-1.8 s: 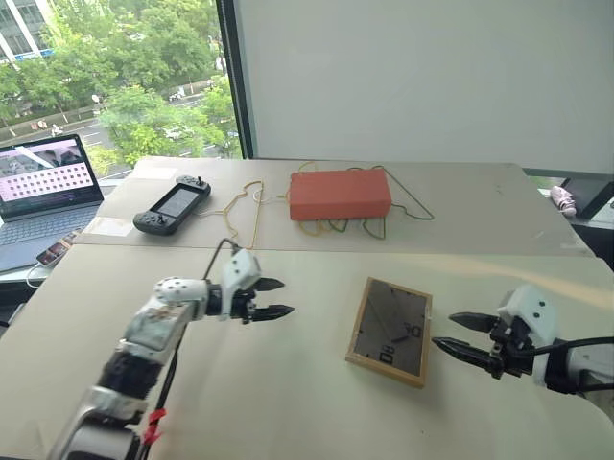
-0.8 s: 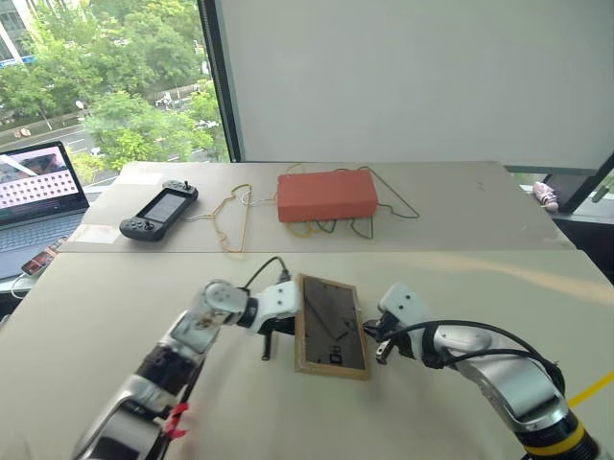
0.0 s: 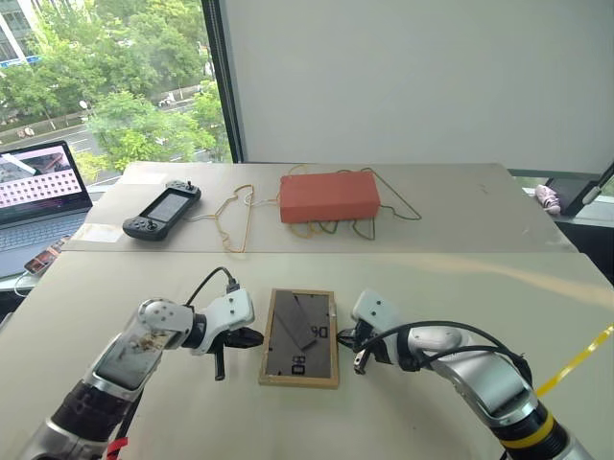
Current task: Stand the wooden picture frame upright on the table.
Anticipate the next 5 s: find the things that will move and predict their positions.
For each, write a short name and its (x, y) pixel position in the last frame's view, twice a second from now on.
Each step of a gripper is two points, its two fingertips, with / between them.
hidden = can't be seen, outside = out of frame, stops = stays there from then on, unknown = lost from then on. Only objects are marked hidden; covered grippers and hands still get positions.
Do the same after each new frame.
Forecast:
left gripper: (264, 337)/(264, 340) (260, 331)/(257, 347) (259, 316)/(252, 349) (277, 330)/(266, 358) (284, 338)/(274, 357) (284, 339)/(279, 352) (288, 339)/(282, 353) stops
right gripper: (337, 334)/(337, 338) (341, 343)/(341, 346) (345, 352)/(345, 355) (334, 350)/(334, 353) (343, 325)/(343, 329) (336, 300)/(335, 303) (288, 310)/(286, 314) (305, 306)/(300, 311) (321, 302)/(314, 309) (340, 303)/(337, 325) (336, 306)/(342, 345)

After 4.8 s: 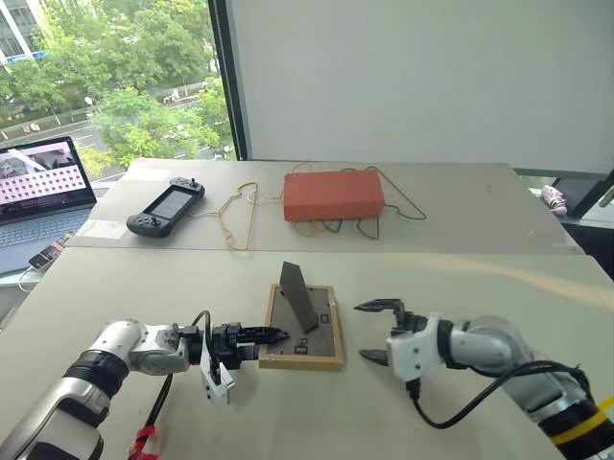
left gripper: (290, 335)/(284, 349) (291, 337)/(285, 351) (292, 332)/(286, 348) (290, 324)/(284, 347) (289, 318)/(283, 348) (289, 319)/(284, 351) (292, 325)/(287, 345) (294, 329)/(288, 344) stops
right gripper: (354, 308)/(359, 352) (308, 303)/(318, 334) (318, 310)/(323, 329) (319, 307)/(324, 327) (319, 306)/(325, 326) (319, 307)/(325, 327) (318, 310)/(323, 333) (337, 304)/(340, 335) (381, 285)/(378, 319) (303, 304)/(297, 313) (302, 307)/(299, 313)

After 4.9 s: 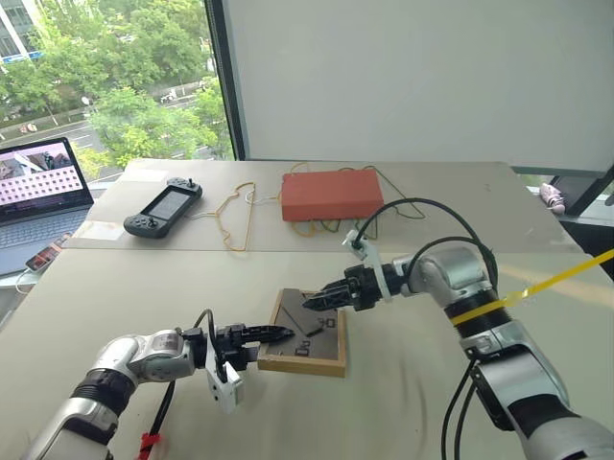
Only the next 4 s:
wooden picture frame: (306, 331) (306, 333) (310, 333) (308, 332) (305, 332) (302, 324) (307, 310) (337, 263) (346, 268)
left gripper: (295, 333)/(289, 349) (295, 334)/(289, 350) (298, 334)/(292, 350) (297, 333)/(291, 349) (295, 333)/(289, 348) (291, 326)/(285, 344) (272, 304)/(274, 335) (272, 309)/(280, 343) (273, 309)/(283, 342)
right gripper: (304, 302)/(302, 306) (299, 317)/(290, 333) (320, 298)/(311, 318) (363, 284)/(351, 311) (325, 296)/(328, 339) (322, 310)/(325, 333) (327, 301)/(328, 321) (350, 268)/(346, 277) (359, 286)/(354, 292)

